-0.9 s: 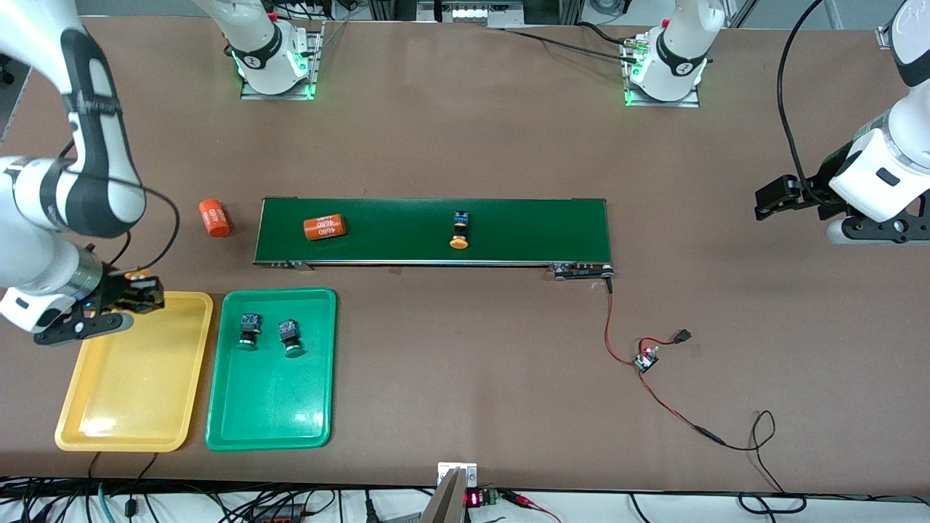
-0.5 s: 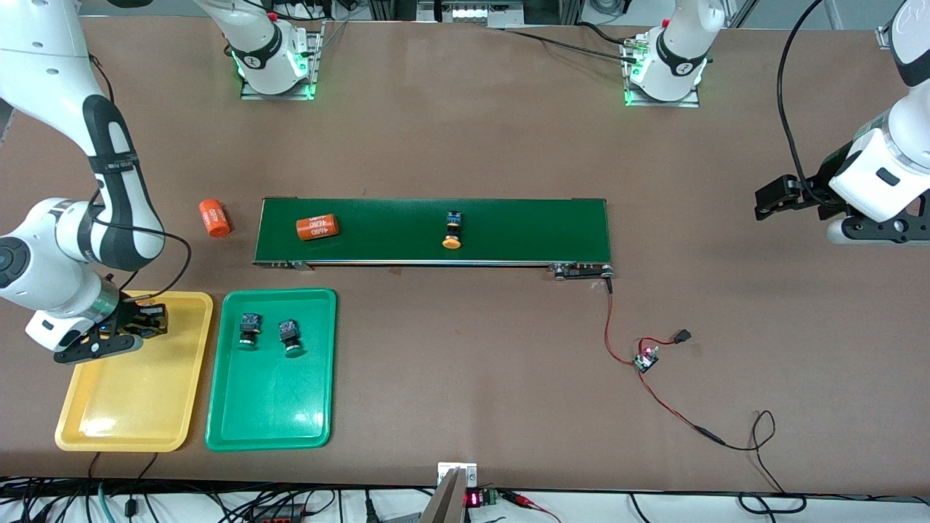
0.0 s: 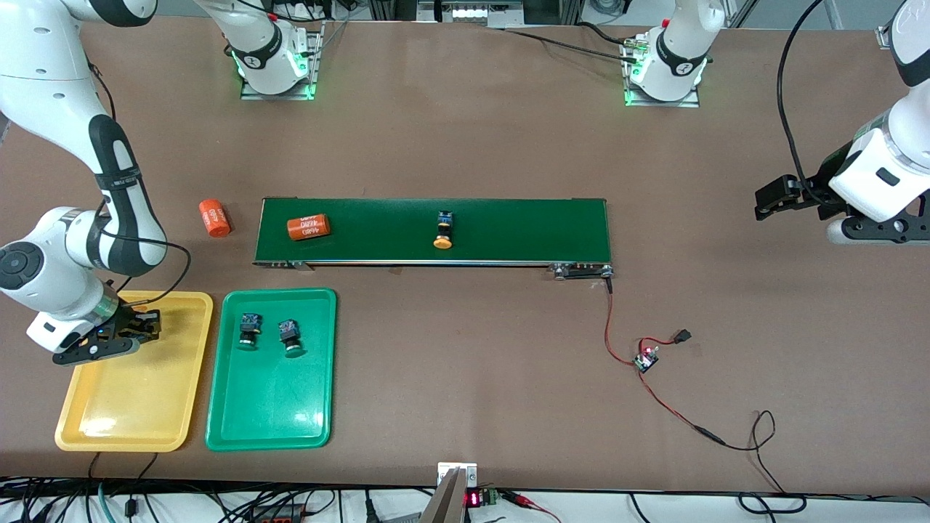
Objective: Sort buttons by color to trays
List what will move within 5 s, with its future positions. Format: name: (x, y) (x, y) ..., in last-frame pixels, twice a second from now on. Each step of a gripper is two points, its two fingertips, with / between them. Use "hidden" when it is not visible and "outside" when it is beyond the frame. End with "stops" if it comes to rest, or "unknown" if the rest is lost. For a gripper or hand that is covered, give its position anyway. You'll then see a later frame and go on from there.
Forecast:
yellow push button: (443, 230) (434, 230) (425, 230) (416, 230) (407, 230) (397, 230) (366, 240) (267, 283) (168, 326) (170, 331) (172, 336)
orange cylinder: (308, 227) (299, 227) (290, 227) (281, 227) (272, 227) (263, 227) (252, 230) (234, 243) (217, 257) stops
robot's right gripper: (134, 340)/(154, 335) (134, 326)/(178, 318) (246, 236)/(289, 237) (340, 216)/(381, 221) (375, 215)/(413, 223) (382, 221)/(414, 226) (354, 249)/(368, 252) (195, 300)/(210, 300) (165, 327)/(180, 326) (145, 336)/(174, 334) (118, 295)/(166, 293)

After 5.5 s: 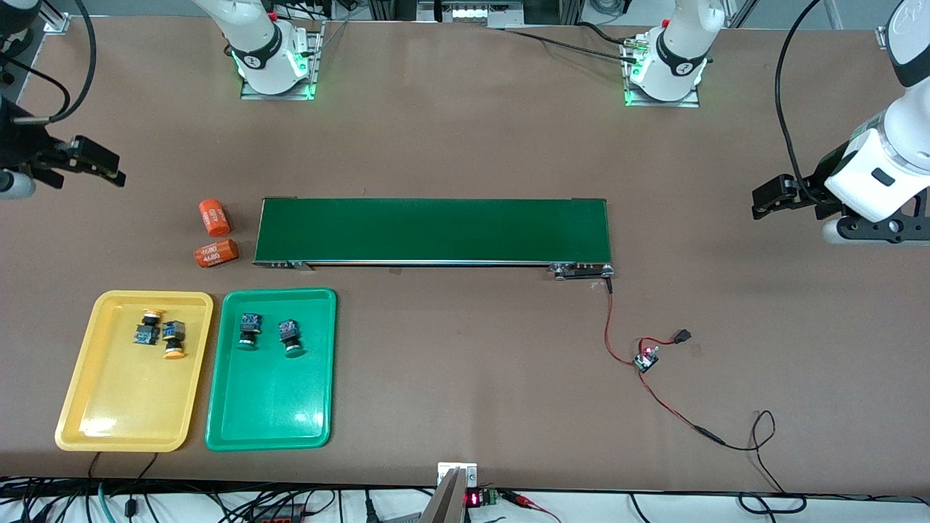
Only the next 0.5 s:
robot's right gripper: (64, 186)/(121, 184) (105, 172)/(161, 173)

